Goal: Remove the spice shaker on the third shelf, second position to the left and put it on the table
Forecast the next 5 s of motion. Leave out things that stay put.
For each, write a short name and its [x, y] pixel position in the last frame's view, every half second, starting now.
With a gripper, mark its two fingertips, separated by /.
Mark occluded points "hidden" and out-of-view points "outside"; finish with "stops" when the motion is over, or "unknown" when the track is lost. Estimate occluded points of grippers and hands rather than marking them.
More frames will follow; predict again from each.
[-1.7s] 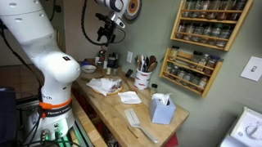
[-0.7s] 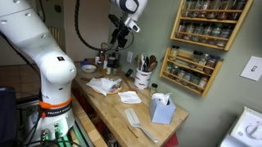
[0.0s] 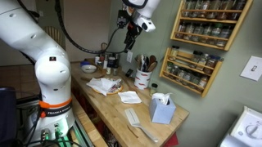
gripper: [125, 53]/[125, 45] [129, 52]/[131, 43] [145, 46]/[146, 37] [159, 43]/[163, 32] [170, 35]/[175, 24] [173, 33]/[177, 22] [177, 32]/[181, 21] [182, 33]/[187, 22] [184, 34]/[189, 22] stops

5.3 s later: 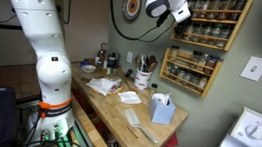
gripper: [183, 35]/[190, 23] [185, 35]/[191, 23] [184, 35]/[190, 23] [182, 36]/[188, 25] [181, 37]/[187, 26] [181, 37]/[187, 26] [187, 30]/[192, 17] [184, 21]/[181, 10] [182, 17]/[175, 10] [182, 15]/[174, 10] [186, 16]/[174, 13]

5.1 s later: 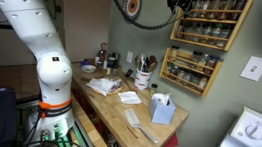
glass spice shaker with black cap and beige contents: [189, 31] [189, 31] [189, 31] [189, 31] [189, 31] [189, 31] [189, 31] [189, 31] [190, 30] [190, 27] [191, 25]
gripper: [186, 18]/[175, 15] [190, 21]/[177, 18] [192, 22]/[179, 21] [194, 23]/[181, 22] [196, 24]/[182, 23] [197, 25]/[183, 24] [194, 26]/[185, 26] [194, 26]/[185, 26] [195, 25]/[186, 24] [197, 22]/[188, 21] [198, 17]/[189, 16]

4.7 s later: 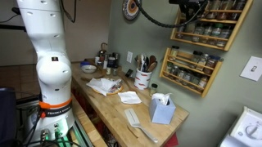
glass spice shaker with black cap and beige contents: [191, 26] [190, 24] [182, 23] [167, 22] [152, 35] [143, 50] [139, 61] [138, 65] [139, 71] [139, 80] [139, 86]
gripper: [197, 20]/[188, 19] [198, 16]/[189, 15] [189, 14]/[180, 12] [174, 13]/[166, 13] [157, 27]/[150, 26] [147, 46]/[141, 44] [142, 61]/[138, 58] [143, 60]/[139, 58] [143, 68]/[139, 65] [143, 78]/[139, 75] [143, 84]/[139, 81]

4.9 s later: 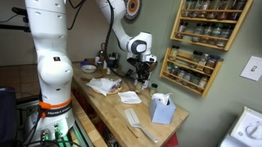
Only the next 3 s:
glass spice shaker with black cap and beige contents: [139, 86] [141, 89] [144, 90] [146, 90] stops
gripper: [143, 83]/[139, 80] [145, 87]/[141, 84] [148, 87]/[144, 84] [150, 88]/[146, 85] [151, 89]/[146, 85] [151, 87]/[144, 82] [146, 77]/[138, 71]

